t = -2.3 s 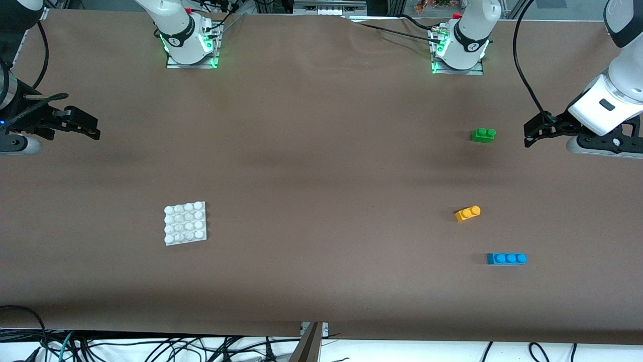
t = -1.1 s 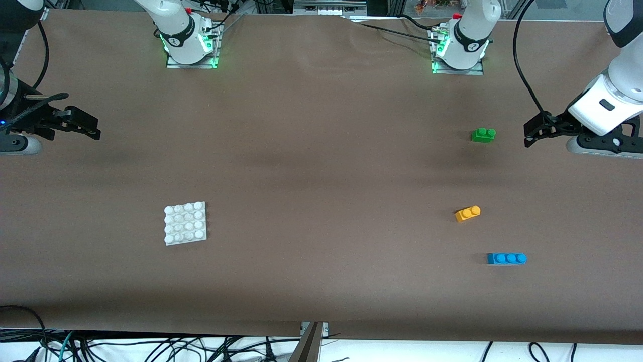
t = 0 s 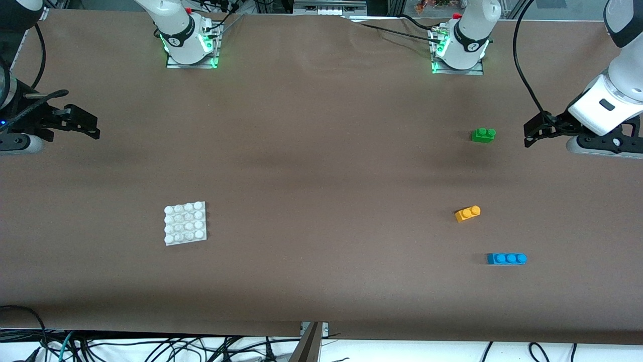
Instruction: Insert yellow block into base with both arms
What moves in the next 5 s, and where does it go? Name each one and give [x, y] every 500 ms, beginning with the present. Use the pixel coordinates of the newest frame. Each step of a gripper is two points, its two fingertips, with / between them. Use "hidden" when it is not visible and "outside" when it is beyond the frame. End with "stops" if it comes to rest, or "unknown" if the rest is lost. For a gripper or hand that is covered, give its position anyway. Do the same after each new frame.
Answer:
white studded base: [186, 223] [186, 223] [186, 223] [186, 223] [186, 223] [186, 223] [186, 223] [186, 223] [187, 224] [202, 223] [237, 219]
robot's right gripper: [55, 137]/[97, 135] [55, 138]/[97, 134] [56, 138]/[98, 133] [77, 153]/[115, 148] [130, 193]/[160, 188] [148, 215]/[176, 212] [151, 225]/[178, 222] [157, 228]/[182, 225] [162, 228]/[183, 226] [179, 226]/[199, 225] [220, 217]/[239, 219]

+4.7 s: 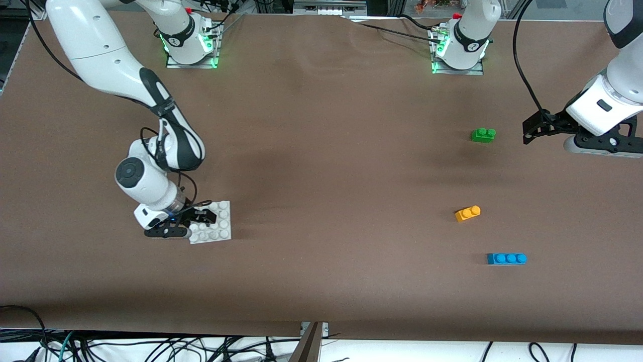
white studded base: [210, 222] [253, 217] [274, 215] [269, 220] [286, 213] [307, 204] [323, 196] [333, 187] [341, 177] stops
robot's right gripper: [189, 224]/[209, 224] [235, 213]/[254, 215] [256, 207]/[276, 208] [248, 215]/[268, 217] [269, 205]/[288, 208] [290, 195]/[310, 196] [308, 183]/[329, 181] [314, 180]/[334, 175] [332, 168]/[350, 160] [330, 168]/[349, 161] [254, 192]/[285, 185]

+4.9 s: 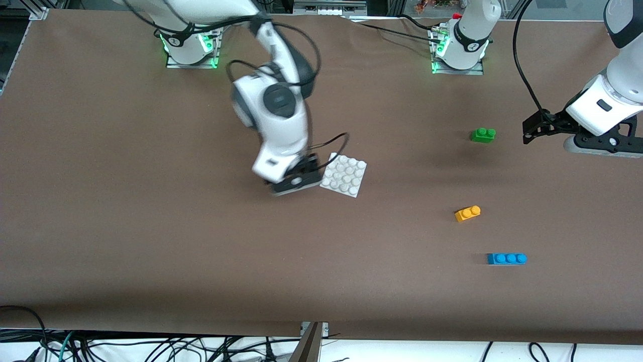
yellow block: [467, 213] [467, 213] [467, 213] [467, 213] [467, 213] [467, 213] [466, 213] [422, 204] [364, 178] [342, 165] [344, 167]
robot's left gripper: [526, 141]/[566, 144] [504, 148]/[541, 153] [472, 194]/[504, 195] [464, 213]/[493, 214] [456, 216]/[483, 212] [454, 217]/[480, 213] [457, 217]/[475, 215] [414, 207]/[434, 208] [349, 171]/[368, 178] [335, 162]/[353, 169] [334, 164]/[351, 171]
robot's right gripper: [278, 184]/[306, 177] [187, 186]/[222, 183] [121, 139]/[158, 137] [111, 135]/[149, 133] [103, 135]/[141, 134] [98, 136]/[136, 136] [94, 137]/[132, 138] stops

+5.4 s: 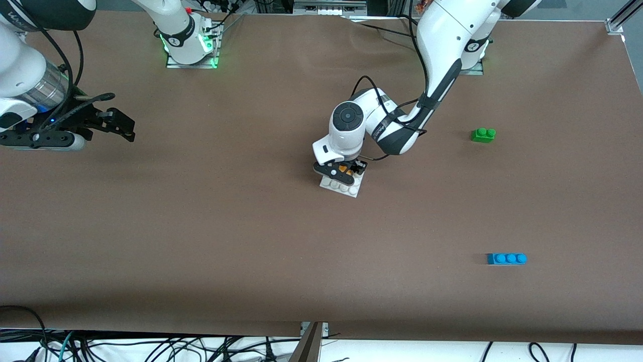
robot's left gripper: [335, 164]/[351, 171] [336, 164]/[352, 171] [337, 163]/[354, 170] [337, 162]/[354, 170] [337, 162]/[354, 170] [337, 163]/[354, 170] [341, 164]/[358, 170] [339, 163]/[361, 171] [346, 152]/[374, 160] [441, 159]/[480, 157] [515, 147]/[555, 145]

